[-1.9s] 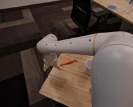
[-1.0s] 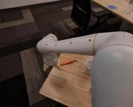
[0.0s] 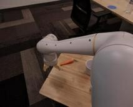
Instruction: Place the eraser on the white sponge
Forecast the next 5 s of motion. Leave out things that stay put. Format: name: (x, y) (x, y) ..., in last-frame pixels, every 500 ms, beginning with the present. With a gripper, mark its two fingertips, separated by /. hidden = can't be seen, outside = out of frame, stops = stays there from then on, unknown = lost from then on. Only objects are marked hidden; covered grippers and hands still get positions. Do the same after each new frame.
robot's right gripper: (47, 70)/(60, 69) (47, 70)/(60, 69) (47, 70)/(60, 69) (47, 70)/(60, 69) (47, 70)/(60, 69) (47, 70)/(60, 69) (49, 70)/(62, 69) (60, 68)/(73, 68) (71, 68)/(84, 68) (71, 68)/(84, 68) (73, 66)/(86, 66)

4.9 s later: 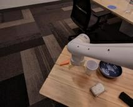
robot's right gripper: (71, 67)/(84, 67) (84, 62)/(97, 61) (95, 66)/(108, 63) (104, 72)/(118, 68) (106, 75)/(120, 70) (117, 80)/(130, 74) (124, 86)/(132, 76) (123, 88)/(130, 78) (123, 91)/(128, 80) (127, 98)/(130, 86) (127, 104)/(130, 91)

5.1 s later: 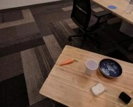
black eraser: (128, 100) (128, 100) (127, 100) (118, 96) (109, 93) (98, 92) (98, 89) (98, 87) (98, 86) (99, 86) (99, 86)
robot's right gripper: (127, 105)/(130, 93) (124, 105)/(127, 94) (125, 97)/(126, 96) (115, 93)/(115, 92) (102, 90)/(102, 89) (94, 91)/(93, 90) (94, 86)/(93, 85) (94, 84)/(94, 84) (96, 85)/(96, 84) (97, 86)/(96, 85) (97, 86)/(96, 85)

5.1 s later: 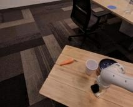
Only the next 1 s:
robot's right gripper: (97, 86)/(96, 85) (99, 90)/(94, 81) (102, 93)/(92, 78)

